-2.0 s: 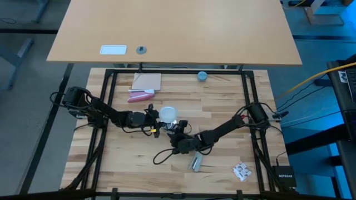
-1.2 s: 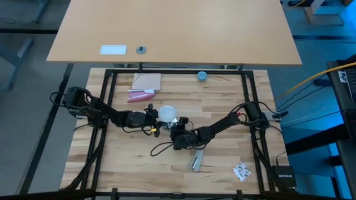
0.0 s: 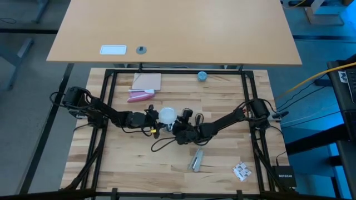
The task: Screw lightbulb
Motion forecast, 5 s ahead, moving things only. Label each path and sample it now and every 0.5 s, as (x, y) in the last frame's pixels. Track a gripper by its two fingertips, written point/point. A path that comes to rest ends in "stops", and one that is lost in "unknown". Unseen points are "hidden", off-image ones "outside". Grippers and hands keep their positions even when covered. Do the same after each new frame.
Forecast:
robot's right gripper: (175, 120)/(176, 117) (170, 135)/(170, 131) (172, 130)/(172, 127) (176, 126)/(177, 122) (176, 118)/(177, 114) (175, 129)/(176, 125) (174, 133)/(174, 129) (174, 127)/(175, 123) (176, 124)/(178, 121) (178, 117)/(180, 113) (179, 120)/(180, 117)

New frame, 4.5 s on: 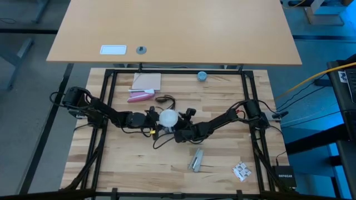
robot's right gripper: (178, 117)/(180, 113) (179, 120)/(180, 117) (172, 133)/(173, 129) (175, 129)/(176, 125) (177, 122)/(179, 118) (177, 122)/(178, 119) (175, 124)/(177, 120) (173, 125)/(174, 121) (173, 128)/(174, 124) (172, 135)/(172, 131) (172, 134)/(173, 130)

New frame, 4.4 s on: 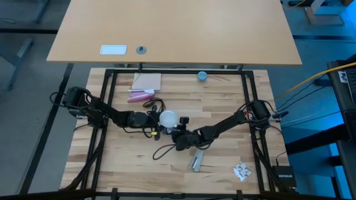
robot's right gripper: (172, 132)/(173, 128) (172, 134)/(173, 130) (172, 136)/(173, 132) (177, 131)/(177, 127) (179, 125)/(180, 121) (178, 131)/(178, 127) (177, 134)/(178, 130) (174, 137)/(173, 133) (172, 135)/(172, 131) (175, 132)/(175, 128) (175, 133)/(175, 129)

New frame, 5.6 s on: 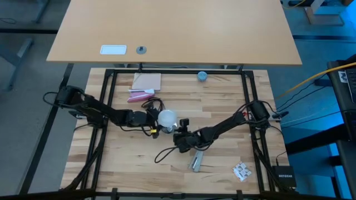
robot's left gripper: (166, 115)/(169, 124) (155, 113)/(157, 122) (142, 103)/(142, 111) (133, 102)/(133, 110) (132, 104)/(133, 111) (133, 110)/(135, 115) (141, 108)/(143, 114) (142, 108)/(144, 114) (142, 109)/(144, 115) (142, 110)/(145, 116) (148, 112)/(150, 119)
robot's right gripper: (175, 134)/(175, 130) (184, 128)/(183, 124) (193, 114)/(193, 109) (198, 109)/(199, 104) (199, 104)/(200, 98) (209, 112)/(208, 107) (196, 119)/(197, 115) (194, 123)/(195, 118) (195, 120)/(196, 116) (195, 119)/(197, 113) (191, 121)/(194, 113)

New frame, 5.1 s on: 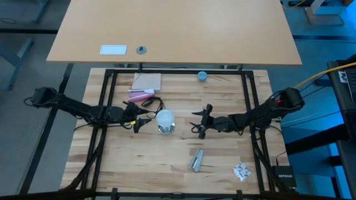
robot's left gripper: (149, 112)/(152, 120) (155, 115)/(157, 123) (163, 118)/(164, 127) (169, 118)/(170, 128) (168, 118)/(170, 127) (169, 120)/(170, 124) (169, 123)/(169, 128) (169, 124)/(170, 129) (169, 121)/(170, 125) (168, 116)/(170, 121) (168, 116)/(169, 121)
robot's right gripper: (190, 122)/(192, 114) (178, 128)/(181, 119) (171, 130)/(173, 121) (171, 130)/(173, 122) (171, 130)/(173, 122) (171, 130)/(174, 122) (171, 134)/(172, 126) (171, 138)/(171, 129) (171, 137)/(172, 129) (164, 137)/(165, 128) (166, 140)/(166, 131)

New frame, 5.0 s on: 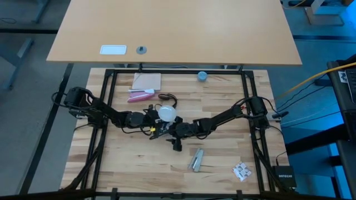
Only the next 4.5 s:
white lightbulb: (167, 113) (165, 116) (161, 118) (159, 118) (158, 119) (158, 119) (159, 119) (160, 116) (161, 113) (161, 113)
chrome lamp base with cord: (165, 128) (163, 131) (159, 134) (158, 137) (157, 139) (157, 139) (158, 138) (158, 134) (158, 127) (158, 128)
robot's left gripper: (168, 116)/(169, 121) (166, 121)/(166, 125) (164, 123)/(163, 127) (163, 129)/(161, 133) (163, 128)/(161, 132) (163, 127)/(161, 131) (163, 127)/(161, 131) (164, 121)/(164, 126) (162, 116)/(163, 121) (163, 118)/(163, 123)
robot's right gripper: (166, 140)/(166, 131) (171, 134)/(171, 125) (171, 131)/(169, 122) (166, 134)/(164, 125) (167, 138)/(164, 129) (165, 136)/(163, 128) (165, 133)/(164, 132) (170, 129)/(170, 129) stops

